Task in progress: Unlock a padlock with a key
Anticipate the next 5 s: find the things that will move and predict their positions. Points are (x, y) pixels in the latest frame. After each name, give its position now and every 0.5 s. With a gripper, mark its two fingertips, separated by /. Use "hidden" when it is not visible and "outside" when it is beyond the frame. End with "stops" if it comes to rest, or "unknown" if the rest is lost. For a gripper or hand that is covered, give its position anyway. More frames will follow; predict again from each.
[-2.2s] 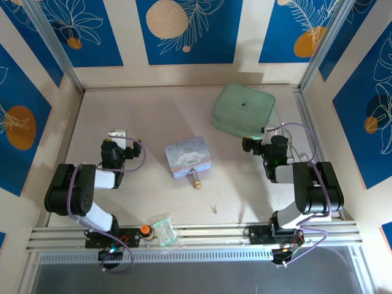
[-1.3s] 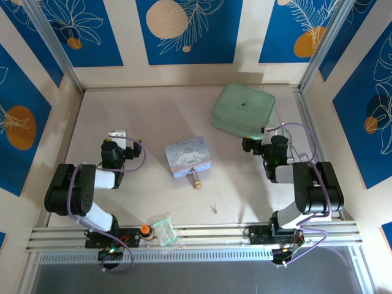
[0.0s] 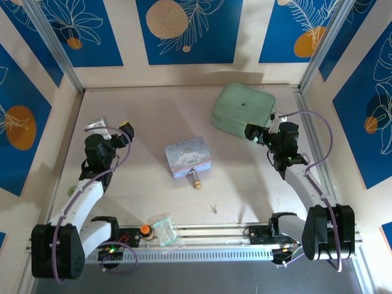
left gripper: (126, 122)/(127, 123) (153, 145)/(154, 147) (179, 171)/(180, 173) (188, 179)/(188, 182) (190, 178)/(190, 180) (190, 178)/(190, 180) (191, 177)/(191, 180) (192, 176)/(192, 179) (193, 176)/(194, 178) (191, 168)/(190, 186) (184, 168)/(184, 184)
right gripper: (247, 129)/(246, 131) (228, 150)/(228, 153) (215, 178)/(215, 182) (213, 200)/(214, 207) (213, 205)/(214, 212) (213, 206)/(214, 210) (213, 204)/(214, 207) (213, 200)/(215, 203) (214, 197)/(215, 199) (195, 183)/(196, 185) (184, 178)/(185, 180)

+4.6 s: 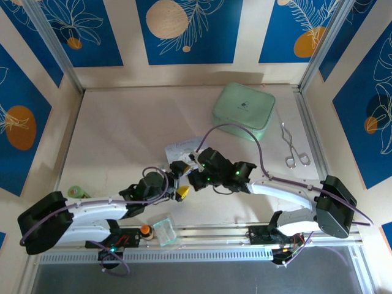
small key set: hidden hidden hidden hidden hidden (176, 153) (176, 154) (177, 156) (179, 159) (180, 160) (179, 156)
left gripper: (191, 167)/(189, 187) (183, 168)/(183, 184) (180, 168)/(180, 177) (179, 166)/(178, 170) (177, 155)/(178, 159) (176, 144)/(178, 148) (175, 146)/(177, 150) (176, 149)/(177, 153) (178, 152)/(179, 156) (180, 152)/(181, 157) (178, 148)/(179, 152)
right gripper: (190, 179)/(192, 182) (182, 177)/(183, 179) (181, 177)/(181, 179) (179, 174)/(180, 177) (178, 164)/(178, 167) (177, 154)/(176, 157) (177, 158)/(177, 160) (178, 161)/(178, 163) (178, 163)/(178, 165) (178, 162)/(178, 164) (178, 157)/(178, 159)

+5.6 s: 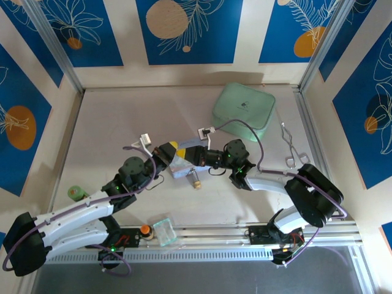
small key set: (177, 151) (189, 156) (213, 162) (214, 166) (215, 170) (216, 174) (215, 178) (210, 180) (204, 181) (202, 184) (201, 183)
left gripper: (176, 143)/(178, 147) (179, 148)/(160, 154) (193, 168)/(188, 177) (196, 173)/(189, 179) (198, 177)/(190, 182) (199, 180)/(191, 183) (197, 180)/(193, 182) (196, 179)/(192, 182) (195, 178)/(192, 182) (195, 176)/(192, 180) (195, 175)/(192, 179)
right gripper: (177, 152)/(177, 154) (189, 156)/(189, 157) (213, 162)/(213, 164) (215, 166)/(214, 168) (216, 171)/(216, 172) (217, 175)/(217, 177) (216, 179)/(216, 180) (211, 180)/(210, 182) (205, 181)/(205, 184) (203, 184)/(203, 187) (202, 183)/(202, 186)

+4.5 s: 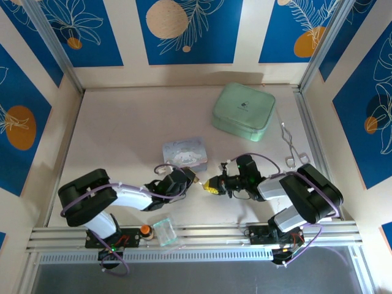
small key set: (202, 184) (201, 183) (200, 181) (199, 180) (197, 180) (197, 179) (197, 179) (196, 179) (195, 177) stops
brass padlock: (193, 177) (193, 176) (192, 175) (190, 174) (189, 173) stops
lavender cartoon tin box: (185, 157) (184, 156) (183, 155) (182, 154) (180, 153) stops
left gripper: (195, 176)/(192, 180) (195, 175)/(192, 179) (194, 173)/(191, 178) (193, 172)/(190, 176) (192, 171)/(189, 175) stops
right gripper: (203, 184)/(203, 187) (202, 183)/(202, 186) (201, 181)/(201, 183) (200, 179)/(200, 182) (198, 179)/(198, 182) (198, 179)/(197, 181) (198, 178)/(197, 181) (197, 179)/(196, 181) (196, 177)/(195, 180) stops

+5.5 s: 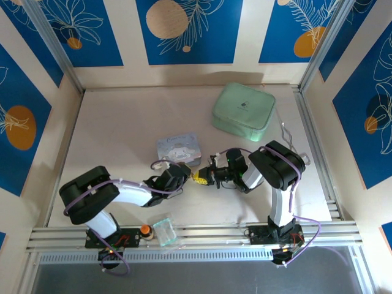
small key set: (193, 176) (194, 177) (197, 181) (196, 185) (195, 187) (194, 185) (195, 183) (196, 184) (197, 184) (196, 185) (190, 192)
brass padlock: (188, 171) (190, 173) (192, 176) (192, 180) (191, 180) (189, 179) (191, 178) (191, 178) (192, 178) (191, 179) (187, 184)
left gripper: (190, 170)/(187, 174) (192, 171)/(189, 175) (195, 175)/(191, 179) (195, 178)/(191, 183) (194, 179)/(190, 183) (192, 177)/(188, 182) (193, 176)/(189, 181) (194, 176)/(191, 181) (195, 176)/(191, 181) (194, 178)/(191, 182) (190, 184)/(186, 186)
right gripper: (194, 175)/(193, 178) (195, 176)/(194, 178) (197, 178)/(197, 180) (196, 184)/(196, 186) (194, 186)/(194, 188) (193, 184)/(193, 187) (195, 182)/(195, 184) (197, 183)/(197, 185) (197, 183)/(198, 185) (200, 177)/(201, 182) (194, 155)/(195, 160)

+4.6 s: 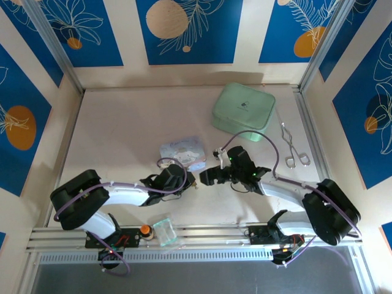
small key set: (195, 186) (189, 194) (183, 194) hidden hidden hidden hidden hidden hidden hidden hidden
brass padlock: (191, 179) (186, 185) (182, 186) hidden hidden hidden hidden hidden hidden hidden hidden
left gripper: (194, 178)/(190, 183) (189, 185)/(184, 187) (184, 188)/(179, 188) (182, 189)/(177, 189) (182, 191)/(177, 190) (183, 194)/(179, 191) (183, 194)/(179, 191) (184, 195)/(180, 192) (184, 195)/(181, 192) (185, 196)/(181, 193) (187, 198)/(183, 195)
right gripper: (200, 175)/(202, 181) (192, 149)/(193, 154) (190, 151)/(190, 156) (189, 152)/(190, 156) (189, 152)/(189, 157) (189, 153)/(189, 158) (189, 154)/(190, 159) stops

